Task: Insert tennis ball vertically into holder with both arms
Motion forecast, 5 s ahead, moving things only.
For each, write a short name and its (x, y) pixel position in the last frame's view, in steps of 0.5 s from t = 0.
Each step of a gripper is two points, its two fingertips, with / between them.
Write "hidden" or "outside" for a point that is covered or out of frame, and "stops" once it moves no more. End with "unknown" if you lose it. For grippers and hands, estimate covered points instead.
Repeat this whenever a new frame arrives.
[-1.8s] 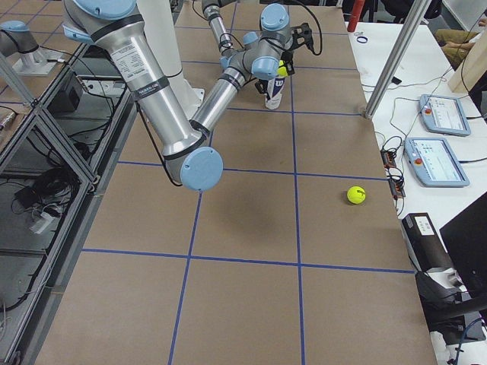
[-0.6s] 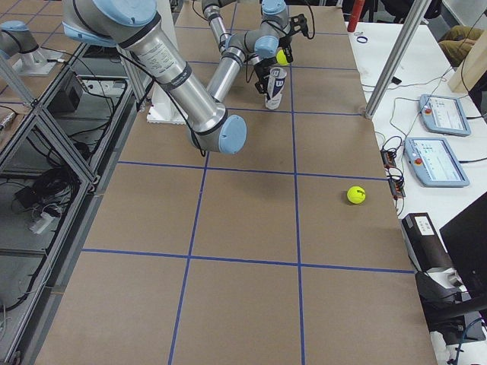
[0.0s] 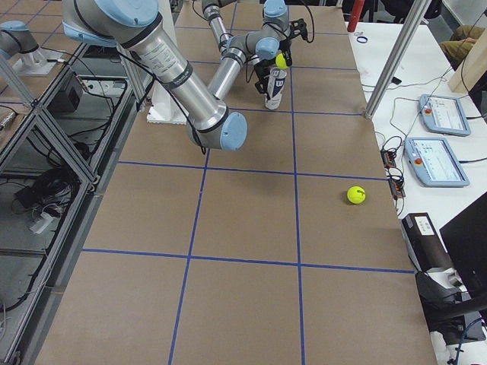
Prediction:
yellow tennis ball: (282, 61) (282, 64) (281, 66) (280, 69) (279, 71) stops
robot's right gripper: (286, 55)/(289, 66) (286, 59)/(289, 70) (285, 61)/(288, 71) (282, 60)/(284, 70) (279, 57)/(283, 72) (279, 55)/(283, 70) (278, 55)/(283, 70) (279, 56)/(283, 70) (282, 63)/(282, 64) (282, 65)/(282, 65) (282, 68)/(282, 68)

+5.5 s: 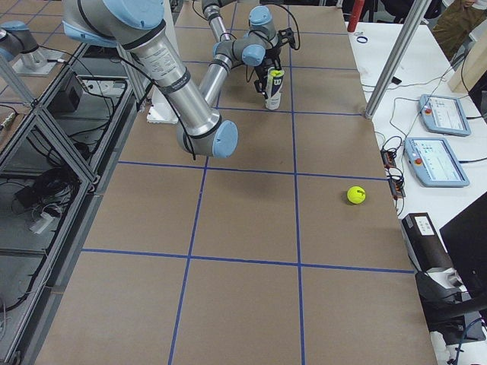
yellow tennis ball: (276, 75) (273, 99) stops
robot's right gripper: (280, 70)/(280, 70) (278, 71)/(278, 71) (278, 69)/(278, 69) (278, 69)/(278, 69) (281, 65)/(281, 66) (298, 67)/(300, 80) (324, 101)/(328, 117) (339, 143)/(346, 159) (347, 169)/(355, 185) (348, 180)/(357, 196) (349, 184)/(358, 199)

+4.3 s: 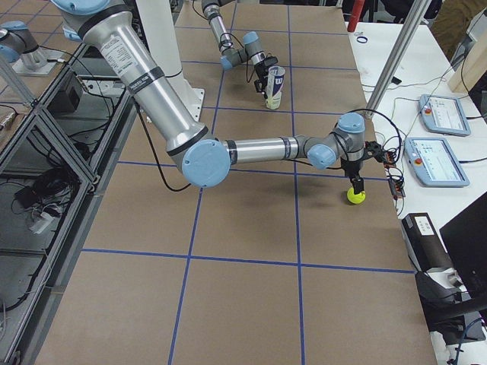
yellow tennis ball: (356, 195) (356, 195) (356, 195) (356, 195) (356, 195) (358, 192) (361, 177) (341, 138) (322, 100) (304, 66) (296, 62)
robot's right gripper: (348, 177)/(357, 193) (349, 183)/(358, 198) (349, 186)/(358, 201) (351, 185)/(360, 199) (350, 189)/(359, 203) (351, 191)/(359, 202) (362, 175)/(369, 185) (362, 131)/(368, 141) (329, 85)/(333, 96) (299, 61)/(300, 72) (289, 56)/(290, 67)

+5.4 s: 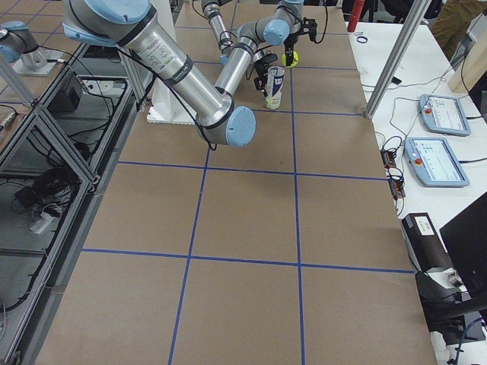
yellow tennis ball: (290, 59) (286, 60) (282, 61) (279, 62) (278, 67) (277, 73) (276, 78) (275, 83) (274, 89) stops
robot's left gripper: (281, 91)/(267, 96) (280, 90)/(266, 95) (280, 90)/(266, 95) (280, 90)/(266, 95) (279, 90)/(266, 95) (279, 90)/(266, 95) (279, 90)/(266, 95) (279, 90)/(266, 95) (277, 85)/(263, 90) (276, 71)/(263, 76) (298, 44)/(288, 53)
robot's right gripper: (287, 55)/(288, 66) (285, 56)/(286, 67) (280, 57)/(281, 67) (275, 59)/(277, 69) (275, 59)/(277, 70) (275, 57)/(277, 70) (274, 55)/(277, 69) (276, 51)/(279, 66) (278, 49)/(281, 64) (288, 50)/(289, 67) (309, 77)/(311, 96)

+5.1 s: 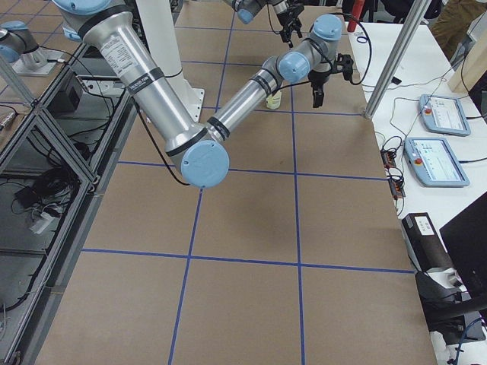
robot's left gripper: (300, 38)/(292, 47) (301, 14)/(298, 23) (303, 0)/(300, 8) (296, 0)/(294, 8) (287, 2)/(286, 9) outside outside stops
robot's right gripper: (313, 88)/(315, 107) (325, 131)/(330, 151) (326, 168)/(335, 190) (313, 194)/(320, 217) (305, 210)/(312, 232) (295, 221)/(299, 245) (290, 225)/(292, 251) (278, 233)/(278, 260) (278, 224)/(277, 252) (278, 223)/(277, 251) (275, 226)/(273, 254)

